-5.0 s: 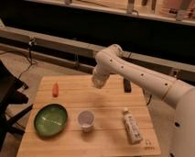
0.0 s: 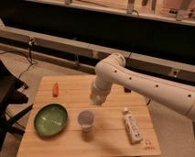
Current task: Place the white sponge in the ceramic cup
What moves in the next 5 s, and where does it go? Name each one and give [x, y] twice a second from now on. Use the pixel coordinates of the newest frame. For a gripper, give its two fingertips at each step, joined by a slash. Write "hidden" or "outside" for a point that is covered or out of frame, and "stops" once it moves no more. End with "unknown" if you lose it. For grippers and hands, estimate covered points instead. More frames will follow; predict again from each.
white sponge: [97, 100] [96, 102] [95, 103] [95, 105] [94, 107] [94, 109] [93, 111] [92, 112] [92, 114] [91, 116] [89, 118]
robot's right gripper: [96, 102]/[95, 102] [96, 104]/[94, 104] [95, 107]/[94, 106] [95, 109]/[93, 108] [94, 111]/[93, 111] [94, 113]/[92, 112] [94, 114]/[92, 114] [94, 115]/[92, 115] [98, 117]/[87, 115] [103, 119]/[83, 114] [94, 120]/[84, 119]

